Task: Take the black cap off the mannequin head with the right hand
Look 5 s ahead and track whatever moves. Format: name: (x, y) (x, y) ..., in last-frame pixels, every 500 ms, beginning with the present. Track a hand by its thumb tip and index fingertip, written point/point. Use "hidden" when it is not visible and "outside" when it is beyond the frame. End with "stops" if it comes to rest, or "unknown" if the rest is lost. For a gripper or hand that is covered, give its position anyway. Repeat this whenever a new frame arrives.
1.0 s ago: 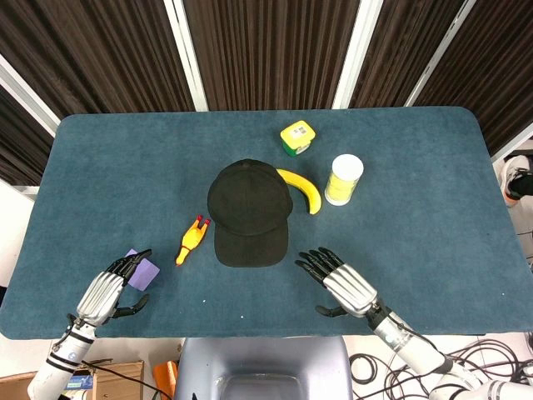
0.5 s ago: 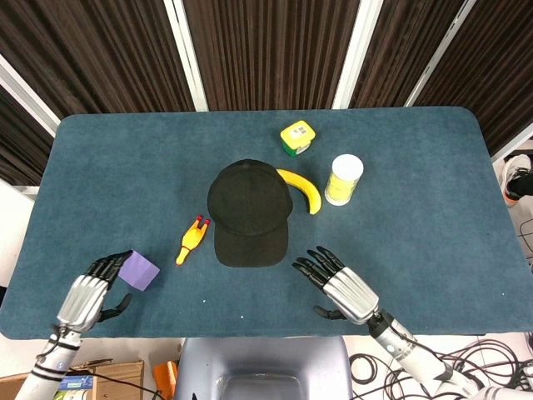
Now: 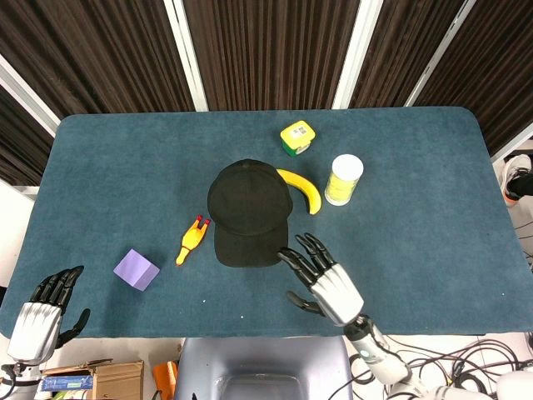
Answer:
black cap: (250, 212) (250, 212) (250, 212) (248, 207) (249, 202) (251, 192) (267, 162) (335, 194) (341, 225) (338, 248) (337, 248)
left robot hand: (88, 309)/(83, 267) (81, 311)/(73, 267) (78, 311)/(70, 267) (78, 311)/(70, 267) (76, 312)/(68, 268) (75, 312)/(65, 268) (73, 312)/(63, 268) (72, 313)/(60, 270) (77, 314)/(67, 270) (77, 315)/(67, 271) (67, 317)/(56, 273)
right robot hand: (287, 292)/(278, 253) (264, 269)/(258, 238) (267, 267)/(264, 243) (267, 259)/(269, 244) (265, 250)/(267, 238) (265, 243)/(263, 235) (272, 231)/(267, 220) (336, 252)/(331, 246) (338, 268)/(336, 261) (337, 282)/(336, 268) (366, 341)/(337, 297)

